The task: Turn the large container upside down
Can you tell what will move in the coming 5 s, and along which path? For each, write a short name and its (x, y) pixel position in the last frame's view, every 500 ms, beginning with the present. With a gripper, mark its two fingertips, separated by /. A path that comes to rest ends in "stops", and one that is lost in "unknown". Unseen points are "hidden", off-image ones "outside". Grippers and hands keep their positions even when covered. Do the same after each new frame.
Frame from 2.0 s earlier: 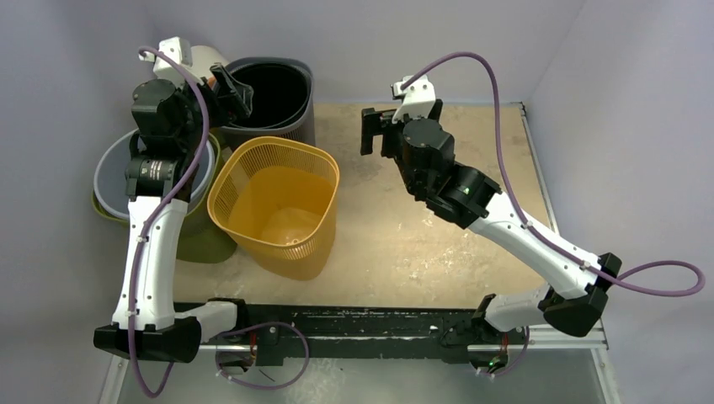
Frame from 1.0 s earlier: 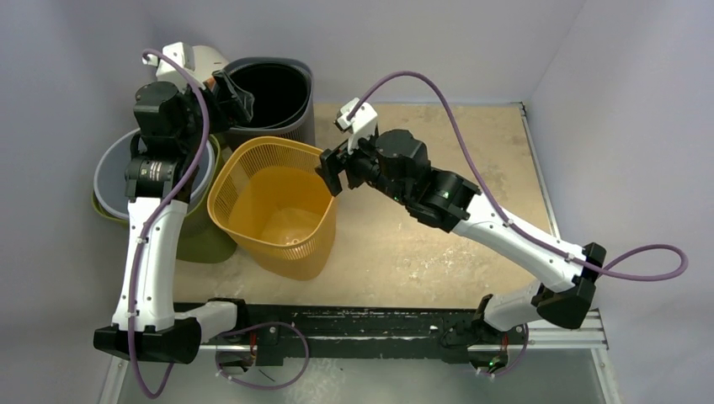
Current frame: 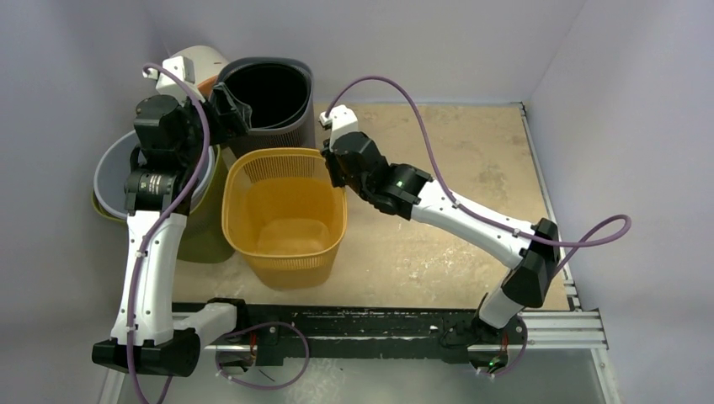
yellow slotted basket: (284, 217) (307, 198) (325, 191) (325, 191) (326, 191) (332, 192) (337, 212) (306, 226) stops
robot's left gripper: (214, 114)/(248, 107) (215, 118)/(249, 112) (214, 119)/(248, 112) (196, 96)/(232, 85) (193, 102)/(229, 91) (191, 109)/(228, 98) (188, 111)/(225, 99) (179, 104)/(217, 92) (181, 105)/(219, 93) (190, 116)/(227, 105) (195, 121)/(231, 110)
robot's right gripper: (330, 161)/(331, 161) (367, 149)/(369, 149) (368, 137)/(401, 127) (283, 182)/(302, 158) (263, 203)/(277, 181) (262, 206)/(271, 193) (282, 203)/(291, 192) (334, 147)/(334, 147) (336, 170)/(359, 150) (364, 168)/(376, 153) (363, 188)/(367, 171)

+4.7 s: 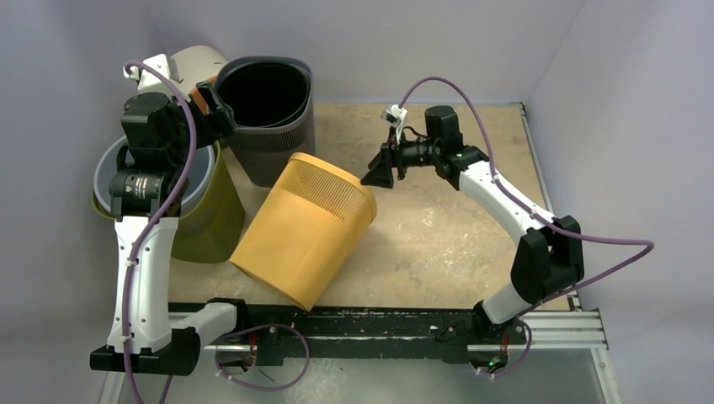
yellow slotted basket: (305, 230) (306, 230) (308, 231) (306, 233) (300, 226) (294, 221) (276, 221) (315, 195) (344, 177) (379, 158) (401, 114)
robot's left gripper: (192, 119)/(229, 108) (196, 123)/(232, 113) (197, 124)/(233, 114) (198, 124)/(234, 114) (196, 121)/(232, 110) (187, 102)/(224, 90) (189, 99)/(226, 87) (189, 97)/(226, 85) (186, 99)/(223, 86) (179, 101)/(218, 88) (180, 100)/(218, 88)
robot's right gripper: (361, 181)/(367, 167) (362, 190)/(365, 173) (360, 192)/(361, 179) (348, 199)/(348, 192) (348, 209)/(348, 209) (339, 192)/(338, 192) (321, 182)/(321, 181) (354, 183)/(354, 184) (394, 163)/(394, 164) (425, 145)/(425, 145) (450, 102)/(450, 102)

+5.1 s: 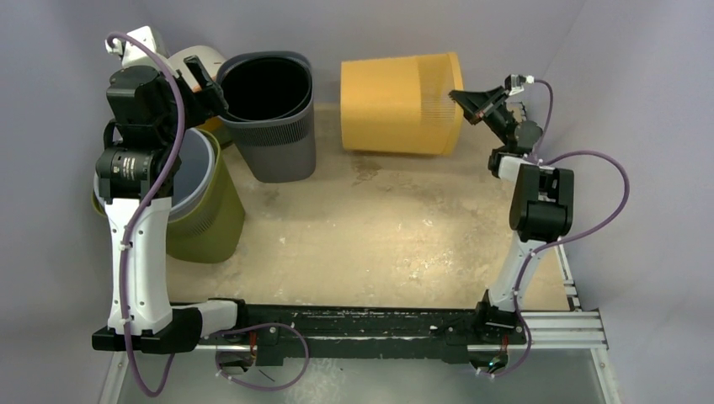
yellow slotted basket: (402, 105) (388, 105) (414, 97) (439, 97) (448, 103) (452, 107) (453, 109) (454, 110) (455, 112) (455, 112) (468, 110)
robot's left gripper: (180, 100)/(218, 87) (177, 97)/(216, 84) (177, 97)/(216, 84) (185, 101)/(223, 89) (195, 107)/(231, 96) (202, 115)/(237, 104) (204, 118)/(238, 108) (207, 118)/(242, 108) (212, 123)/(246, 114) (217, 127)/(250, 119) (221, 136)/(254, 128)
robot's right gripper: (449, 93)/(449, 93) (430, 96)/(430, 97) (470, 114)/(469, 114) (488, 128)/(487, 130) (484, 148)/(480, 154) (484, 153)/(482, 161) (487, 155)/(487, 165) (481, 136)/(491, 144) (421, 114)/(442, 114) (367, 108)/(396, 101) (383, 118)/(412, 111)

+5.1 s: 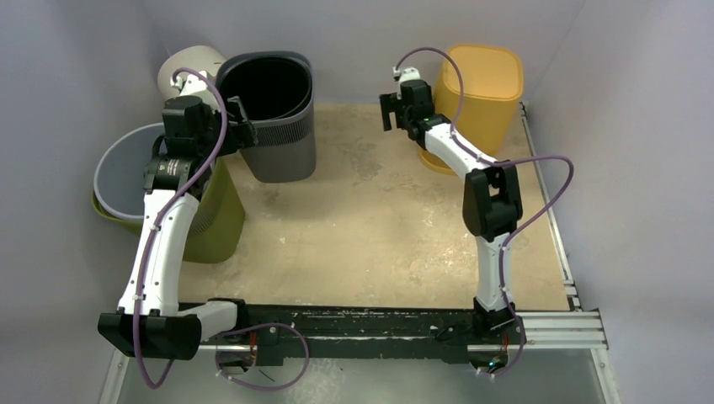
yellow slotted basket: (471, 109) (516, 107) (525, 106) stops
black ribbed bin: (270, 108) (270, 108) (270, 108) (270, 108) (270, 108) (270, 108) (270, 108) (268, 108) (261, 106) (236, 93) (191, 64)
robot's left gripper: (221, 136)/(254, 128) (224, 137)/(256, 130) (224, 136)/(256, 129) (226, 107)/(259, 104) (271, 85)/(296, 91) (280, 92)/(304, 99) (282, 94)/(306, 100) (290, 96)/(308, 101) (298, 98)/(300, 98) (267, 75)/(270, 75) (218, 29)/(221, 29)
robot's right gripper: (390, 118)/(420, 112) (448, 123)/(478, 122) (440, 108)/(472, 105) (369, 80)/(397, 72) (373, 107)/(401, 100) (377, 122)/(404, 115) (381, 125)/(409, 118) (388, 128)/(416, 123) (392, 133)/(419, 128) (407, 129)/(434, 127) (426, 121)/(456, 120)

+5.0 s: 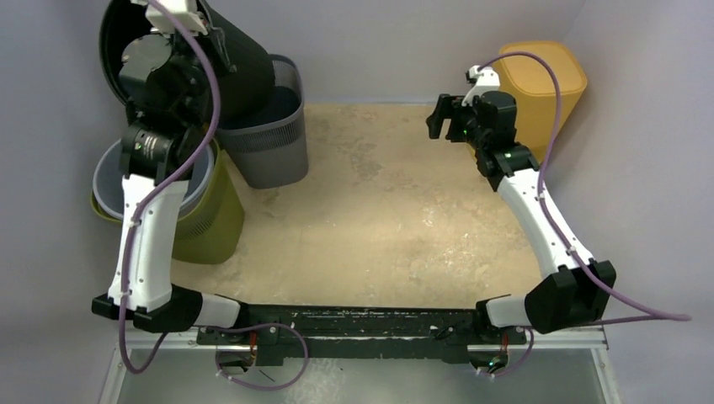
black ribbed bin: (187, 61) (257, 57) (338, 90) (421, 174) (444, 211) (458, 214) (447, 202) (440, 192) (440, 189) (437, 187) (433, 187)
robot's left gripper: (216, 27)/(219, 27) (226, 27)/(228, 27) (293, 70)/(293, 70) (386, 137)/(386, 137) (418, 177)/(419, 177) (419, 182)/(419, 182) (388, 174)/(388, 173) (379, 180)/(379, 179) (378, 183)/(378, 182) (377, 186)/(377, 185) (375, 192)/(376, 191)
robot's right gripper: (429, 119)/(459, 118) (475, 100)/(508, 103) (501, 66)/(537, 70) (495, 64)/(531, 66) (495, 62)/(530, 63) (493, 67)/(528, 68) (490, 72)/(524, 73) (487, 75)/(521, 76) (485, 78)/(518, 79) stops

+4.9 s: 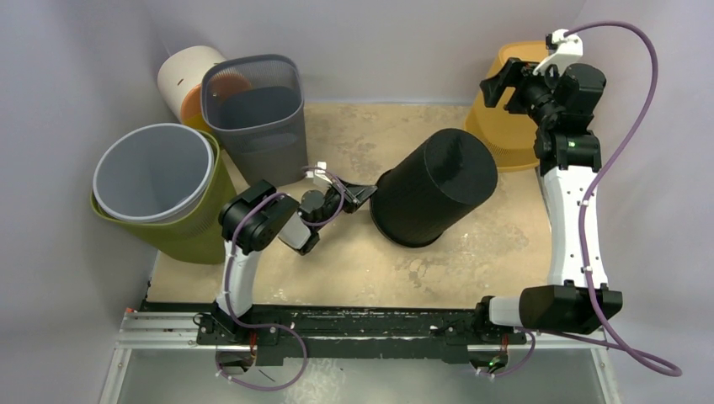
black ribbed bin: (433, 186) (431, 193) (455, 206) (507, 223) (550, 239) stops
grey slotted basket: (258, 119) (258, 119) (258, 119) (258, 119) (258, 119) (258, 119) (258, 119) (258, 119) (251, 121) (263, 129) (356, 147)
light grey round bin: (161, 182) (161, 182) (161, 182) (161, 182) (161, 182) (161, 182) (161, 182) (161, 182) (158, 184) (155, 193) (154, 196)
robot's left gripper: (376, 190)/(376, 189) (369, 206)/(374, 203) (402, 206)/(409, 205) (451, 217)/(458, 217) (485, 231)/(493, 231) (423, 196)/(438, 200) (362, 107)/(385, 114) (280, 91)/(302, 94) (291, 112)/(304, 115) (304, 115)/(306, 115) (357, 112)/(359, 112)
robot's right gripper: (483, 82)/(516, 83) (482, 84)/(516, 85) (484, 79)/(520, 80) (483, 77)/(519, 79) (483, 77)/(519, 78) (480, 81)/(515, 82) (445, 97)/(476, 96) (445, 99)/(476, 98) (446, 102)/(478, 102) (467, 92)/(501, 95) (501, 77)/(537, 84)

